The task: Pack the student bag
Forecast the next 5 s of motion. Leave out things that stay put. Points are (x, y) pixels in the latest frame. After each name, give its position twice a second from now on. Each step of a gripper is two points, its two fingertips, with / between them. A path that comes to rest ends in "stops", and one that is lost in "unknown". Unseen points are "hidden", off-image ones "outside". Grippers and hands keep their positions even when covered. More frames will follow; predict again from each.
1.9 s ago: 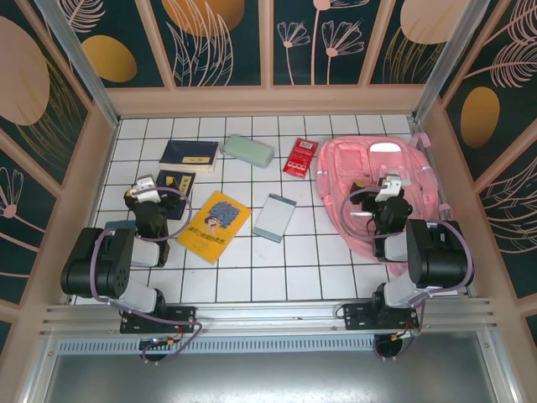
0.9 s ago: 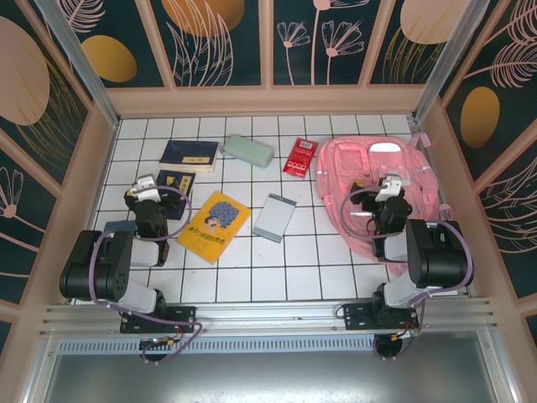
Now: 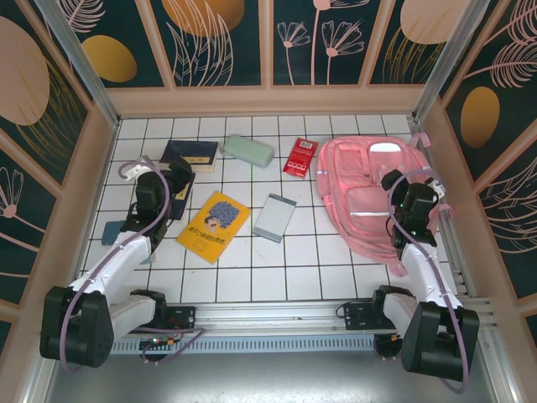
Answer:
pink backpack: (378, 196) (371, 195) (348, 191) (337, 189) (333, 187) (322, 183) (312, 179) (317, 173) stops
yellow book: (214, 227) (214, 227) (212, 227) (210, 227) (207, 226) (201, 226) (195, 225) stops
thin navy notebook: (171, 195) (171, 195) (170, 195) (169, 195) (167, 194) (162, 193) (157, 192) stops
flat red box: (300, 158) (300, 158) (291, 151) (287, 147) (287, 147) hidden hidden hidden hidden hidden hidden
grey and white calculator: (274, 218) (274, 218) (263, 215) (257, 214) (253, 211) (243, 204) (233, 197) stops
robot's left gripper: (159, 178)/(179, 161) (179, 183)/(201, 171) (191, 183)/(214, 174) (248, 197)/(271, 195) (278, 217)/(287, 216) (255, 199)/(255, 199) (246, 187)/(247, 187) (256, 171)/(257, 172) (241, 165)/(255, 166) (263, 200)/(278, 199) (268, 207)/(278, 204)
robot's right gripper: (395, 174)/(412, 197) (334, 195)/(354, 213) (272, 172)/(295, 184) (336, 175)/(360, 190) (347, 186)/(372, 201) (345, 189)/(368, 201) (345, 210)/(360, 218) (345, 210)/(362, 219) (333, 215)/(348, 219) (338, 214)/(352, 218) (338, 214)/(353, 218)

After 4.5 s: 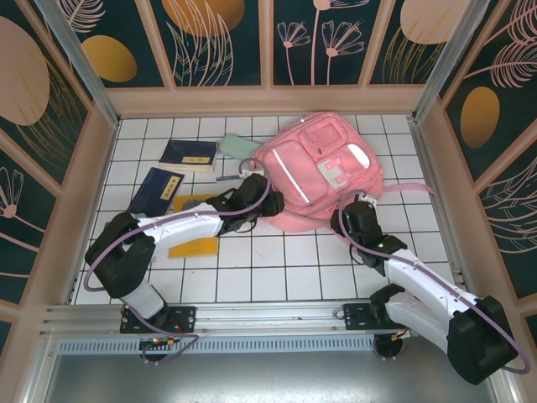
robot's left gripper: (263, 200)/(278, 198) (268, 207)/(279, 204) (263, 200)/(263, 200) (258, 196)/(267, 193) (268, 212)/(285, 206) (278, 208)/(281, 206) (264, 198)/(264, 198) (260, 195)/(260, 195) (260, 196)/(260, 196) (260, 196)/(260, 196) (262, 190)/(263, 190)
robot's right gripper: (338, 214)/(352, 218) (338, 214)/(353, 218) (336, 217)/(350, 221) (336, 220)/(348, 223) (336, 218)/(349, 221) (336, 217)/(350, 220) (337, 218)/(348, 220) (327, 223)/(334, 225) (319, 223)/(326, 225) (322, 223)/(327, 224) (324, 223)/(330, 225)

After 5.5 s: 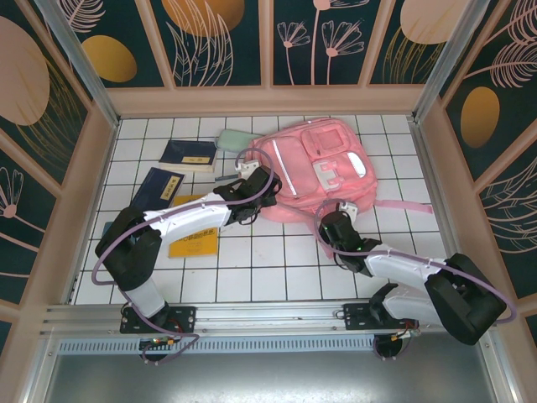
robot's left gripper: (262, 191)/(262, 191) (262, 191)/(263, 191) (263, 192)/(263, 191) (265, 195)/(266, 195) (250, 194)/(266, 192) (271, 220)/(280, 222) (282, 225)/(289, 229) (289, 224)/(290, 224) (286, 226)/(286, 226) (288, 226)/(289, 226) (278, 218)/(279, 218)
robot's right gripper: (326, 223)/(332, 224) (330, 222)/(332, 223) (328, 223)/(328, 223) (296, 224)/(296, 224) (282, 222)/(294, 221) (308, 213)/(319, 216) (312, 216)/(322, 219) (313, 216)/(323, 219) (314, 222)/(323, 228) (317, 219)/(318, 219) (364, 211)/(364, 211)

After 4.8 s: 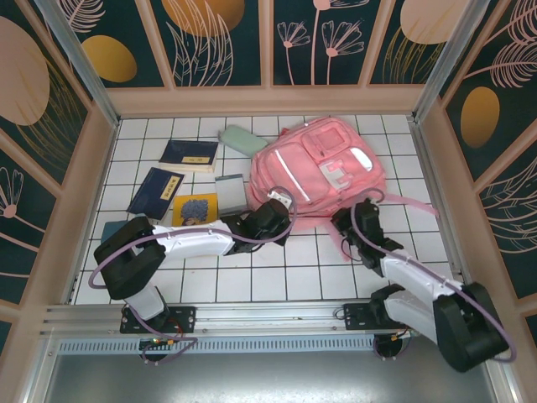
pink backpack: (317, 173) (327, 179) (336, 186) stops
robot's left gripper: (285, 222)/(285, 222) (274, 213)/(275, 214) (294, 226)/(294, 226) (301, 228)/(302, 228) (298, 227)/(298, 227) (263, 205)/(263, 205) (294, 222)/(295, 223) (303, 233)/(304, 233) (283, 218)/(283, 218) (291, 223)/(292, 223) (295, 225)/(295, 226)
robot's right gripper: (337, 213)/(337, 214) (381, 208)/(381, 208) (353, 201)/(364, 212) (331, 235)/(343, 247) (341, 232)/(342, 232) (369, 229)/(369, 229) (336, 229)/(346, 239) (341, 234)/(345, 240) (361, 232)/(361, 232) (323, 237)/(332, 247) (321, 233)/(331, 248)

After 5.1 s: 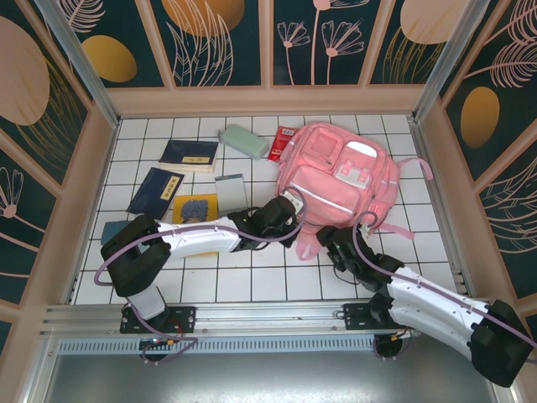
pink backpack: (337, 186) (340, 184) (343, 181) (355, 178) (336, 177) (317, 179) (318, 179) (318, 178) (321, 176) (328, 173) (335, 174)
mint green pencil case: (244, 142) (244, 142) (244, 142) (244, 142) (243, 141) (232, 140) stops
flat red box: (284, 145) (284, 145) (284, 145) (284, 145) (278, 145) (258, 145) stops
robot's left gripper: (296, 225)/(296, 226) (296, 225)/(297, 225) (281, 203)/(282, 203) (286, 172)/(287, 173) (271, 185)/(272, 185) (270, 197)/(270, 197) (272, 200)/(272, 200) (272, 201)/(272, 201) (274, 206)/(274, 206) (276, 188)/(276, 189) (258, 188)/(269, 189)
robot's right gripper: (322, 233)/(332, 247) (338, 236)/(339, 236) (358, 235)/(358, 235) (362, 233)/(362, 233) (365, 230)/(366, 231) (374, 207)/(385, 220) (321, 219)/(332, 228) (310, 217)/(320, 227) (323, 215)/(324, 215) (344, 217)/(344, 217) (339, 217)/(344, 222)

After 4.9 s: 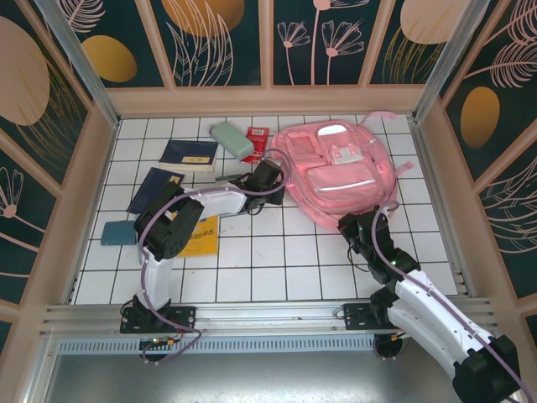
yellow book: (194, 225) (194, 225) (194, 225) (194, 225) (194, 225) (205, 223) (219, 220) (220, 219) (222, 219) (227, 216) (231, 207)
grey and white calculator: (232, 196) (232, 196) (232, 196) (232, 196) (232, 196) (238, 192) (246, 186) stops
robot's left gripper: (272, 189)/(278, 190) (244, 184)/(265, 185) (209, 182)/(238, 177) (172, 213)/(197, 200) (165, 237)/(188, 220) (181, 227)/(198, 214) (197, 230)/(214, 218) (195, 231)/(213, 219) (203, 231)/(216, 221) (210, 232)/(219, 224) (215, 216)/(221, 210)
robot's right gripper: (344, 218)/(344, 219) (320, 208)/(333, 217) (305, 200)/(328, 206) (272, 210)/(291, 211) (232, 221)/(245, 219) (229, 220)/(239, 219) (228, 218)/(236, 217) (238, 214)/(248, 213) (239, 213)/(244, 213) (243, 209)/(248, 209) (245, 207)/(251, 208)

